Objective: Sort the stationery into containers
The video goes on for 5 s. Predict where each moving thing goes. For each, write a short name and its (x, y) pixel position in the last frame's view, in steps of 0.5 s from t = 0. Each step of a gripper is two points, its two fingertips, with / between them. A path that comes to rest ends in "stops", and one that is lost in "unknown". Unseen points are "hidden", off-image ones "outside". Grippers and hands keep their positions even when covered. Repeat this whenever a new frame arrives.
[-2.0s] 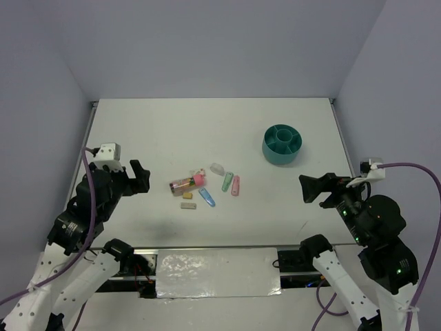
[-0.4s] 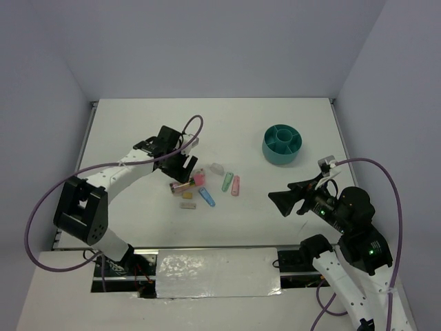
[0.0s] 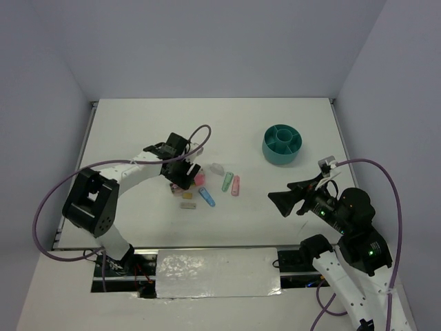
clear tube with pink cap: (187, 184) (187, 183) (187, 181) (197, 164) (205, 161) (205, 161) (256, 132) (292, 122) (290, 131) (289, 133) (284, 137)
robot's left gripper: (174, 178)/(189, 188) (176, 181)/(187, 189) (177, 179)/(188, 187) (185, 161)/(196, 171) (193, 160)/(202, 171) (195, 162)/(203, 173) (172, 154)/(193, 167) (146, 153)/(170, 157) (144, 153)/(168, 156) (146, 154)/(170, 157) (156, 156)/(178, 161)
robot's right gripper: (268, 191)/(286, 182) (269, 191)/(287, 183) (269, 190)/(287, 181) (253, 162)/(266, 164) (213, 160)/(225, 167) (201, 158)/(207, 161) (249, 126)/(259, 130) (298, 107)/(308, 112) (290, 121)/(301, 126) (289, 122)/(299, 127) (276, 118)/(294, 124)

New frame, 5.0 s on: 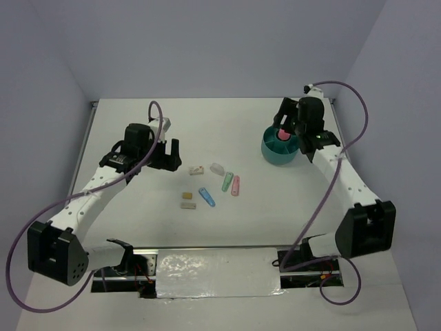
small translucent case: (217, 168) (217, 168) (217, 168) (217, 168) hidden hidden hidden hidden (267, 135) (268, 137) hidden
robot's left gripper: (160, 157)/(181, 162) (193, 159)/(209, 172) (191, 154)/(208, 165) (150, 153)/(174, 157) (148, 162)/(171, 167) (146, 161)/(170, 166) (143, 161)/(167, 165) (143, 161)/(167, 165) (144, 161)/(168, 165) (145, 161)/(169, 166) (157, 166)/(181, 170)
robot's right gripper: (275, 117)/(294, 122) (259, 153)/(277, 150) (246, 174)/(261, 169) (214, 169)/(227, 158) (214, 169)/(222, 160) (218, 160)/(222, 157) (263, 112)/(268, 113) (268, 119)/(273, 120) (271, 126)/(276, 128) (268, 126)/(278, 129) (252, 138)/(269, 140)

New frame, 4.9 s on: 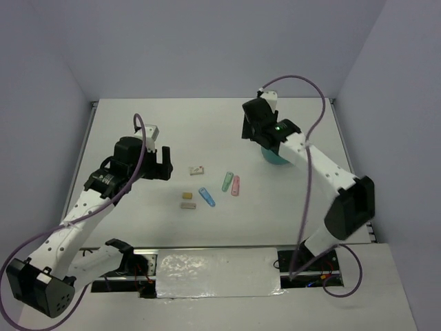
green highlighter: (227, 181) (227, 181) (227, 181) hidden hidden (234, 179) (239, 178) (246, 174) (291, 125) (301, 121) (297, 124)
robot's left gripper: (149, 164)/(173, 167) (197, 174)/(218, 181) (215, 176)/(232, 183) (218, 179)/(227, 182) (220, 187)/(226, 191) (233, 180)/(238, 184) (235, 179)/(241, 184) (226, 173)/(244, 186) (189, 182)/(211, 191) (185, 191)/(206, 200) (186, 191)/(207, 201)
robot's right gripper: (250, 130)/(265, 132) (266, 164)/(284, 165) (264, 170)/(282, 170) (261, 172)/(279, 171) (255, 168)/(270, 169) (241, 164)/(254, 166) (239, 173)/(246, 174) (245, 164)/(247, 164) (302, 107)/(306, 109) (306, 114)/(309, 115) (298, 118)/(302, 120)

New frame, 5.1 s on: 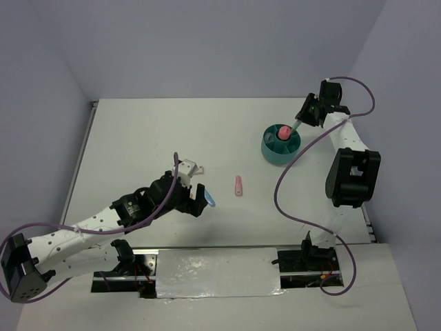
pink highlighter: (238, 185) (238, 185) hidden hidden hidden (237, 186) (237, 187) (254, 168) (303, 120) (298, 123) (295, 126)
robot's left gripper: (186, 192)/(207, 201) (192, 194)/(213, 202) (227, 183)/(249, 186) (234, 188)/(244, 189) (222, 198)/(230, 199) (231, 189)/(238, 192) (233, 188)/(240, 191) (220, 184)/(241, 191) (197, 202)/(219, 208) (195, 210)/(218, 216) (194, 210)/(217, 216)
robot's right gripper: (297, 117)/(303, 120) (295, 110)/(304, 114) (285, 132)/(307, 139) (284, 141)/(305, 146) (268, 151)/(287, 156) (236, 171)/(249, 172) (233, 176)/(239, 177) (252, 149)/(255, 150) (312, 107)/(315, 109) (304, 114)/(306, 115) (297, 118)/(301, 120)

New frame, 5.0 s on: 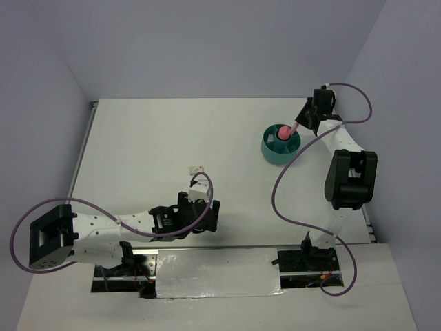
blue highlighter: (207, 197) (207, 197) hidden (207, 197) hidden (230, 191) hidden (243, 170) (294, 117) (294, 117) (290, 121)
robot's left gripper: (194, 210)/(217, 216) (195, 209)/(218, 214) (209, 198)/(231, 193) (199, 198)/(218, 190) (211, 201)/(217, 199) (221, 197)/(228, 199) (226, 189)/(233, 192) (216, 188)/(238, 199) (198, 202)/(220, 212) (191, 207)/(212, 218) (185, 205)/(207, 215)
robot's right gripper: (297, 118)/(301, 120) (294, 111)/(306, 118) (298, 113)/(313, 122) (277, 135)/(292, 140) (264, 141)/(283, 144) (244, 167)/(259, 170) (227, 187)/(231, 187) (244, 162)/(246, 163) (299, 111)/(302, 112) (298, 108)/(301, 110) (292, 113)/(295, 115)

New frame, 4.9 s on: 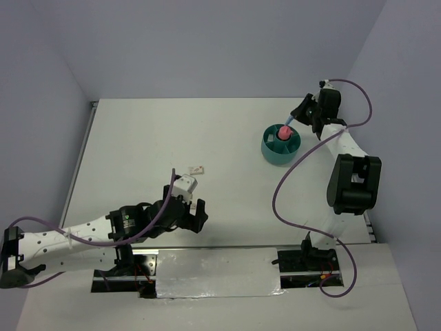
blue highlighter: (289, 120) (292, 130) (293, 132) hidden hidden (293, 132) (293, 132) hidden hidden (293, 132) (293, 132)
robot's left gripper: (186, 205)/(207, 215) (181, 207)/(203, 217) (174, 206)/(198, 212) (173, 204)/(197, 206) (184, 205)/(197, 206) (216, 183)/(230, 187) (263, 146)/(277, 151) (276, 145)/(288, 149) (275, 141)/(288, 145) (269, 139)/(290, 145) (216, 145)/(240, 148)
robot's right gripper: (293, 113)/(295, 114) (289, 115)/(296, 118) (289, 100)/(304, 106) (252, 133)/(274, 132) (256, 158)/(279, 157) (272, 156)/(296, 158) (288, 159)/(313, 164) (295, 164)/(320, 169) (293, 166)/(318, 170) (292, 167)/(317, 170) (284, 170)/(308, 170)

